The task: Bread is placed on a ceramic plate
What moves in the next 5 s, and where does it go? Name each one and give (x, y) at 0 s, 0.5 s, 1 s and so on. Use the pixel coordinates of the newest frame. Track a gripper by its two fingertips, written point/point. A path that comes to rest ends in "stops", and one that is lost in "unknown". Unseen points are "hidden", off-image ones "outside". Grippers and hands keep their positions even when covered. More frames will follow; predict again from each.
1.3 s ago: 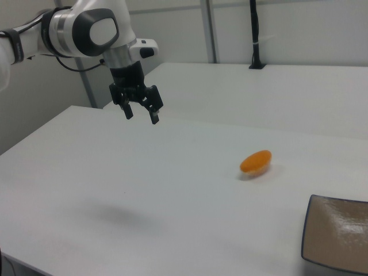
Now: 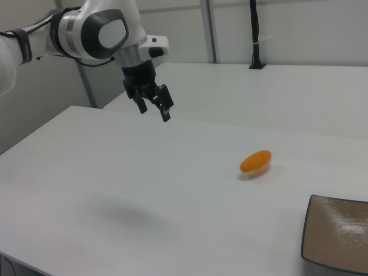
oval bread roll: (256, 163) (256, 163) (256, 163) (256, 163) (256, 163) (256, 163) (257, 162) (258, 162) (260, 157) (267, 139) (288, 156)
gripper: (168, 120)/(147, 112) (197, 117)/(178, 107) (229, 125)/(212, 112) (243, 141)/(228, 128) (256, 149)/(240, 136) (259, 158)/(243, 145) (264, 168)/(247, 156) (263, 169)/(250, 160) (263, 165)/(254, 159) (272, 145)/(263, 139) (282, 144)/(272, 138)

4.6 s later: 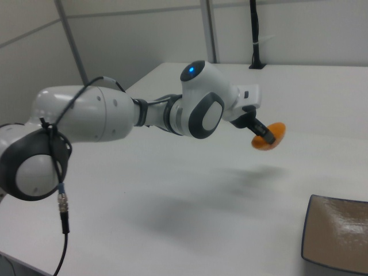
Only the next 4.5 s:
oval bread roll: (269, 136) (291, 159) (313, 182) (333, 206) (351, 232) (352, 236) (351, 235) (349, 234) stops
gripper: (273, 142)/(264, 135) (286, 147)/(276, 141) (321, 181)/(308, 174) (334, 203)/(310, 189) (335, 199)/(310, 185) (325, 181)/(298, 168) (262, 164)/(233, 154) (198, 134)/(172, 127) (167, 128)/(144, 122) (156, 125)/(133, 120)

